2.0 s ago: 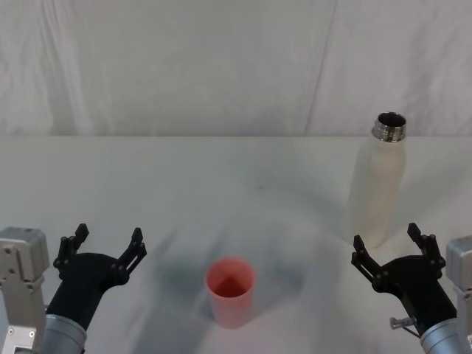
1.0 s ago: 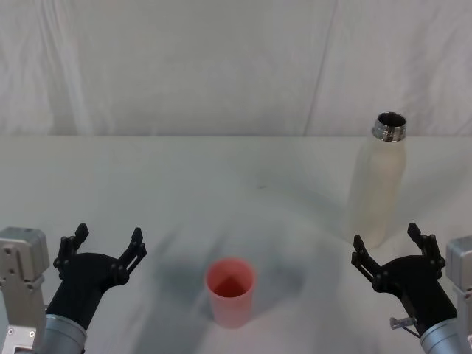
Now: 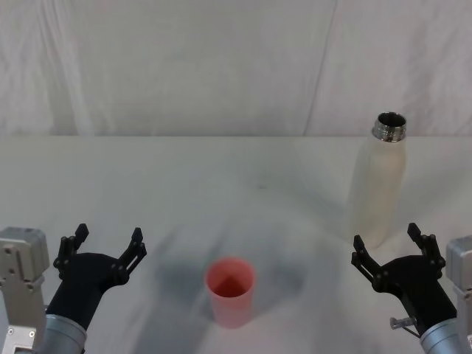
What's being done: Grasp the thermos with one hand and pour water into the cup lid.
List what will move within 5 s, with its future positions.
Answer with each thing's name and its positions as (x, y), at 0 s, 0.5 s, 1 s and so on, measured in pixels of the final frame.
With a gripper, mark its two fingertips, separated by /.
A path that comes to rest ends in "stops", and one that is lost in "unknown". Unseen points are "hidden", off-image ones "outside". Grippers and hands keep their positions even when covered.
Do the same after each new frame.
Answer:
robot's right gripper: (353, 233)/(404, 223) (353, 233)/(404, 223) (350, 237)/(398, 230) (357, 228)/(403, 224) (351, 220)/(395, 212) (345, 217)/(388, 207) (348, 211)/(390, 201) (347, 203)/(390, 194) (349, 200)/(391, 193) (346, 195)/(388, 189) (344, 190)/(385, 184)

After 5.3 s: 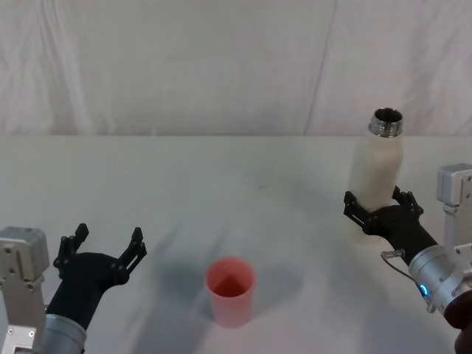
cream thermos with steel neck: (375, 179) (375, 179) (375, 179) (375, 179) (372, 177) (369, 174) (358, 178) (335, 192) (323, 202) stops
robot's right gripper: (342, 191)/(384, 185) (344, 191)/(383, 185) (344, 191)/(383, 185) (344, 191)/(383, 185) (337, 188)/(377, 179) (340, 190)/(382, 171) (339, 191)/(381, 166) (319, 215)/(352, 178) (315, 218)/(342, 180) (314, 218)/(340, 180) (313, 215)/(340, 177)

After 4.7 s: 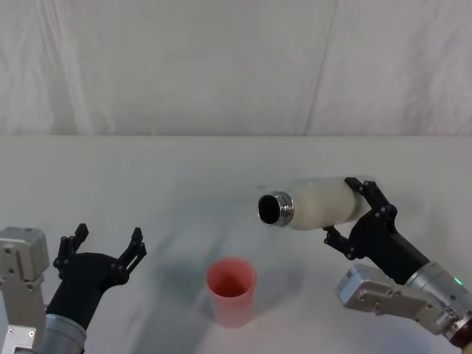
cream thermos with steel neck: (321, 202) (320, 198) (321, 196) (319, 197) (319, 202) (318, 207) (314, 210) (309, 210) (306, 213) stops
robot's right gripper: (313, 217)/(340, 178) (313, 214)/(340, 175) (313, 210)/(340, 172) (313, 211)/(339, 174) (319, 214)/(343, 177) (312, 220)/(334, 182) (308, 222)/(327, 184) (304, 221)/(322, 183) (302, 225)/(318, 187) stops

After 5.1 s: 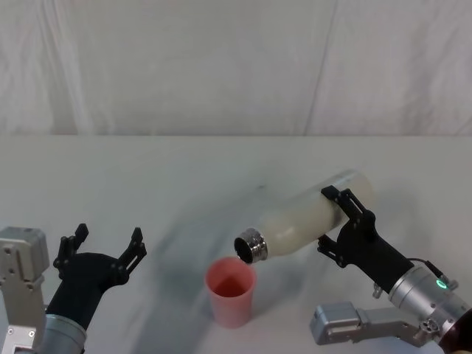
cream thermos with steel neck: (305, 215) (302, 217) (301, 217) (297, 216) stops
robot's right gripper: (303, 226)/(316, 189) (301, 227)/(314, 190) (300, 227)/(312, 190) (295, 224)/(307, 187) stops

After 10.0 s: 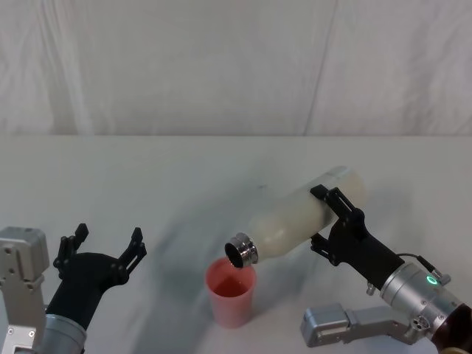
cream thermos with steel neck: (296, 215) (296, 216) (296, 216) (296, 213) (296, 206) (320, 185) (344, 177) (369, 171) (388, 166) stops
robot's right gripper: (295, 226)/(306, 189) (296, 226)/(306, 189) (295, 226)/(306, 189) (293, 226)/(305, 188) (291, 220)/(313, 178) (306, 204)/(337, 163) (334, 184)/(374, 151) (348, 184)/(389, 156) (360, 189)/(400, 169) (354, 185)/(392, 169) (353, 179)/(390, 168)

